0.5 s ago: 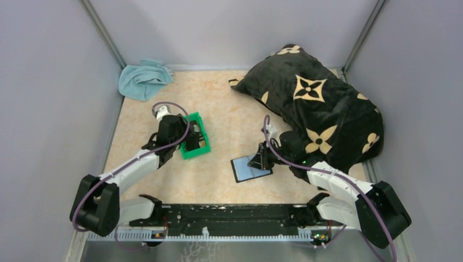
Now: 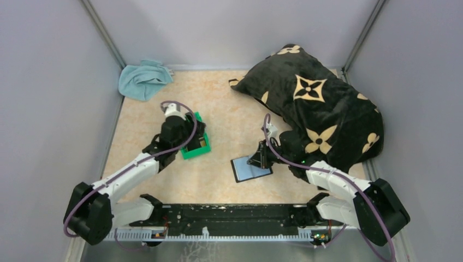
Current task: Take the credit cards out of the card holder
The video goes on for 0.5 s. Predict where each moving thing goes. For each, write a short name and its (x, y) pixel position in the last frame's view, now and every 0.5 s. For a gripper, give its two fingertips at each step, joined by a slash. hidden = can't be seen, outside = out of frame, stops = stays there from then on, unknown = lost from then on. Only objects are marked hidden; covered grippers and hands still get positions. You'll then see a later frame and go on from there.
robot's left gripper: (195, 128)/(205, 124) (218, 144)/(234, 145)

